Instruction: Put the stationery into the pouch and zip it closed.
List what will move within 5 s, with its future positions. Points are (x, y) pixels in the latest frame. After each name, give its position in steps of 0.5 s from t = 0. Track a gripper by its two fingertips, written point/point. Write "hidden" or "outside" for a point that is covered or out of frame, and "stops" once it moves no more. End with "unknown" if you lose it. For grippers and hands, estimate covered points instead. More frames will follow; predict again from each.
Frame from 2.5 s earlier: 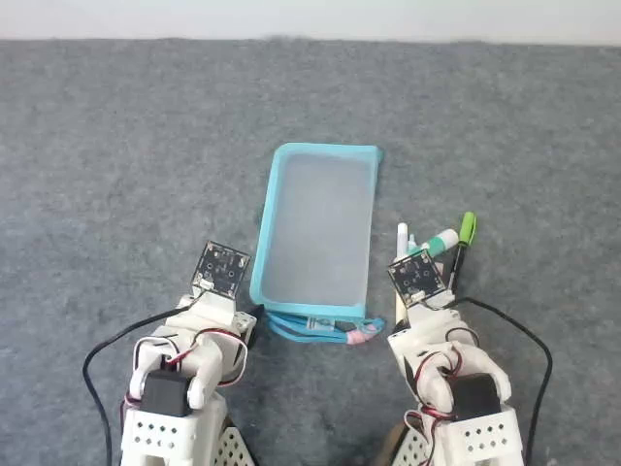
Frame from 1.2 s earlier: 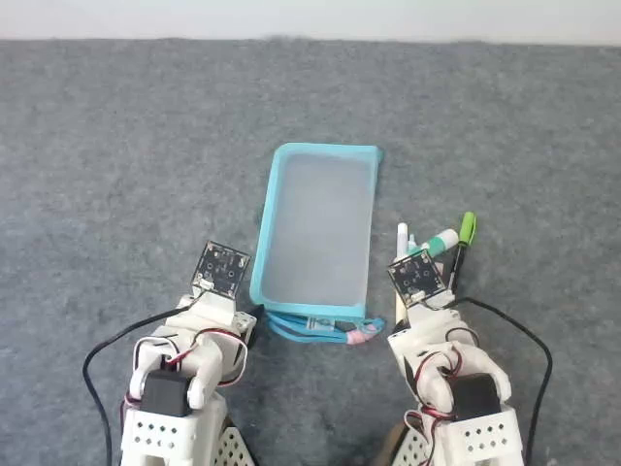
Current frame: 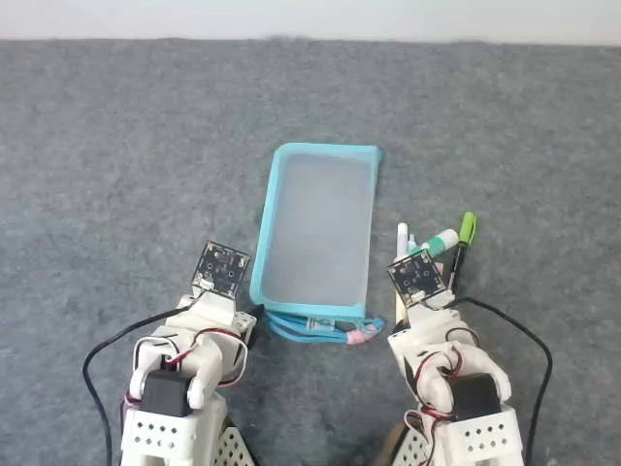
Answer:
left gripper: (239, 296)/(263, 306) (239, 296)/(263, 306) (239, 296)/(263, 306) (239, 296)/(263, 306) (200, 289)/(216, 294) (177, 285)/(188, 287) (176, 285)/(186, 287) (176, 285)/(187, 287) (181, 284)/(192, 287) stops
right gripper: (407, 307)/(416, 303) (407, 307)/(416, 303) (407, 307)/(416, 303) (407, 307)/(416, 303) (413, 305)/(423, 301) (410, 303)/(420, 299) (391, 303)/(401, 295) (370, 307)/(381, 297) (345, 320)/(359, 306) (343, 314)/(357, 299) (358, 284)/(375, 272)

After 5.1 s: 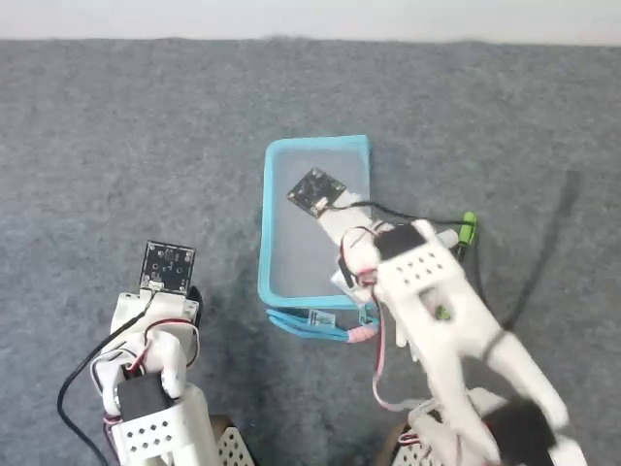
translucent pouch with blue trim: (316, 222) (317, 222) (292, 220) (282, 224) (278, 228) (278, 228) (278, 227) (277, 225) (276, 226) (277, 228) (278, 231)
black pen with green cap: (458, 265) (458, 265) (460, 267) (461, 267) (461, 267) (461, 267) (461, 267) (461, 267) (466, 264) (473, 260) (473, 260)
green and white glue stick: (427, 250) (427, 250) (433, 248) hidden hidden hidden (435, 248) (435, 248) (442, 249) (452, 250) hidden
white and cream pen: (401, 285) (401, 285) (401, 285) (401, 285) (401, 285) (401, 285) (401, 285) (401, 285) (406, 286) (414, 286) (414, 286)
left gripper: (181, 283)/(193, 286) (181, 283)/(193, 286) (181, 283)/(193, 286) (181, 283)/(193, 286) (181, 283)/(193, 286) (181, 283)/(193, 286) (181, 283)/(193, 286) (181, 283)/(193, 286) (181, 283)/(193, 286) (181, 281)/(192, 284) (178, 266)/(188, 268)
right gripper: (362, 278)/(379, 266) (351, 316)/(365, 302) (355, 283)/(372, 271) (361, 253)/(381, 242) (366, 236)/(387, 226) (367, 248)/(388, 239) (368, 261)/(390, 252) (370, 264)/(386, 258) (378, 263)/(387, 259) (389, 258)/(396, 255) (397, 242)/(405, 239)

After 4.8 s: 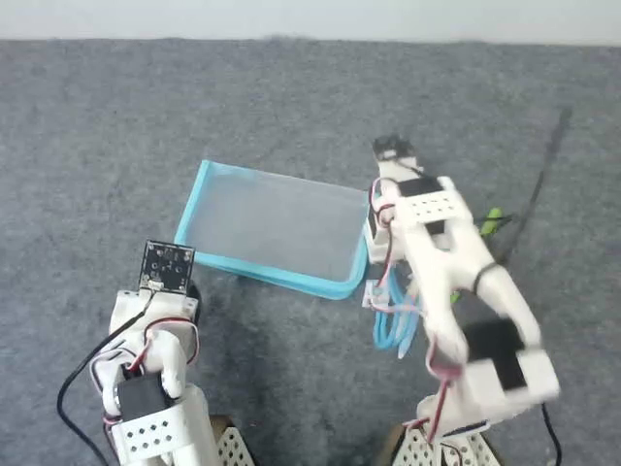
translucent pouch with blue trim: (277, 228) (281, 235) (299, 221) (292, 211) (268, 203) (245, 195) (233, 199) (229, 210) (225, 221) (224, 228) (224, 229)
left gripper: (180, 278)/(190, 280) (175, 249)/(185, 251) (218, 227)/(259, 245) (217, 219)/(272, 239) (187, 220)/(244, 233) (156, 221)/(216, 228) (160, 225)/(222, 235) (186, 232)/(251, 250) (213, 238)/(280, 265) (229, 241)/(296, 272) (238, 241)/(303, 274)
right gripper: (391, 250)/(399, 248) (407, 229)/(414, 225) (410, 187)/(418, 184) (399, 190)/(407, 186) (379, 223)/(387, 219) (359, 256)/(366, 251) (347, 269)/(354, 264) (340, 269)/(347, 264) (333, 269)/(340, 263) (325, 270)/(332, 264) (320, 272)/(327, 266)

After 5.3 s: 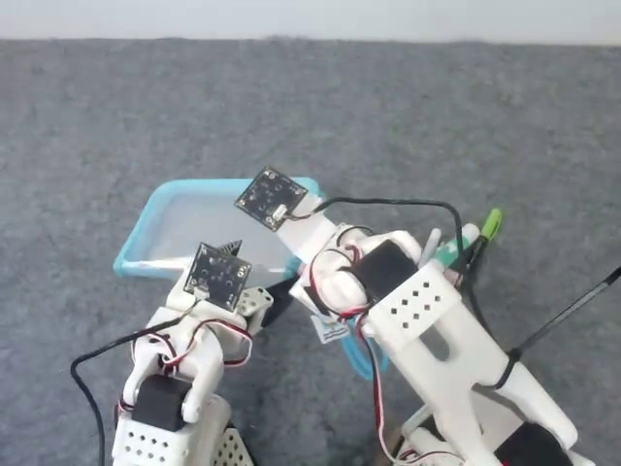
translucent pouch with blue trim: (221, 228) (209, 221) (257, 197) (300, 192) (299, 197) (297, 199) (296, 201) (341, 235) (351, 245) (356, 247) (331, 236)
left gripper: (242, 240)/(304, 275) (222, 240)/(289, 264) (212, 235)/(279, 257) (213, 238)/(286, 266) (212, 235)/(291, 266) (206, 230)/(287, 259) (205, 228)/(285, 256) (205, 227)/(284, 256) (212, 231)/(284, 260) (243, 235)/(283, 268) (239, 232)/(261, 261)
right gripper: (320, 273)/(327, 267) (344, 265)/(351, 259) (369, 257)/(376, 252) (365, 262)/(372, 257) (346, 271)/(353, 265) (339, 279)/(346, 273) (336, 288)/(343, 283) (317, 317)/(323, 310) (307, 336)/(312, 328) (316, 364)/(319, 356) (330, 348)/(334, 341)

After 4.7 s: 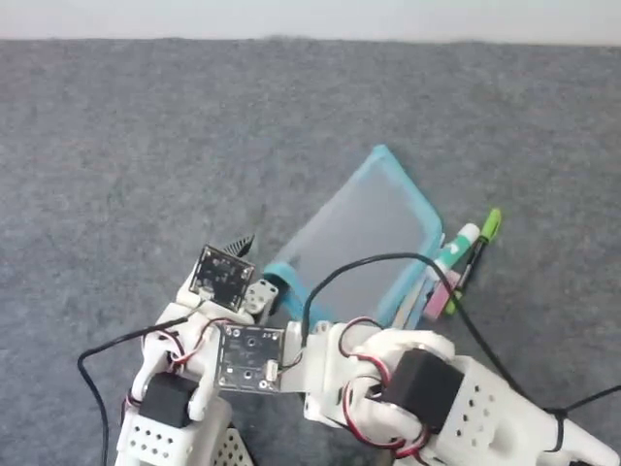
translucent pouch with blue trim: (357, 248) (308, 225) (275, 204) (259, 201) (255, 203) stops
green and white glue stick: (452, 250) (452, 250) (452, 250) (452, 250) (452, 250) hidden (452, 250) (452, 250) (452, 252) (446, 249) (440, 245)
left gripper: (254, 235)/(281, 270) (226, 230)/(243, 253) (211, 226)/(221, 244) (193, 229)/(203, 242) (188, 225)/(199, 240) stops
right gripper: (321, 376)/(324, 368) (337, 324)/(342, 317) (356, 281)/(363, 275) (369, 274)/(376, 268) (366, 291)/(382, 277) (414, 273)/(439, 265) (452, 267)/(481, 266) (457, 269)/(488, 271) (466, 270)/(498, 275) (459, 268)/(486, 273) (449, 266)/(469, 270)

